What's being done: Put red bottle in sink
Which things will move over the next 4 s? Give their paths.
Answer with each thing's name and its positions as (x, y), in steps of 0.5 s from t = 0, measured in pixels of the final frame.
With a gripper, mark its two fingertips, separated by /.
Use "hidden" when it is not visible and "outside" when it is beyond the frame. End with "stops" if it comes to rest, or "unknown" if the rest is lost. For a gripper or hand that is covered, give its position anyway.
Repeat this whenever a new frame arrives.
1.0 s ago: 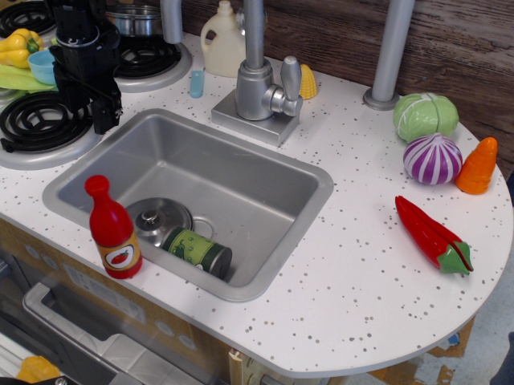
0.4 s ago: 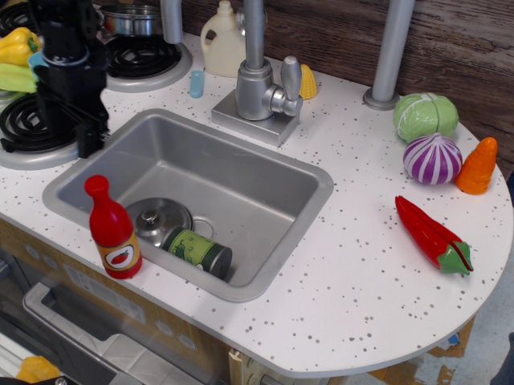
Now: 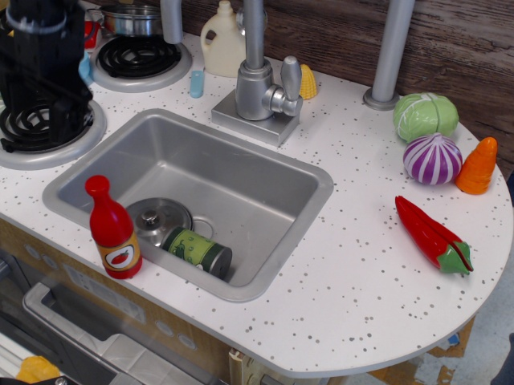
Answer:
red ketchup bottle: (113, 230) (113, 230) (113, 230) (114, 228) (114, 224) (127, 215) (189, 185) (224, 183) (242, 200)
black robot gripper: (17, 112)/(59, 142) (38, 122)/(87, 155) (57, 156)/(104, 190) (71, 178)/(110, 206) (82, 186)/(110, 207) (105, 187)/(123, 201) (173, 155)/(191, 168) (212, 155)/(228, 167) (230, 175)/(245, 187)

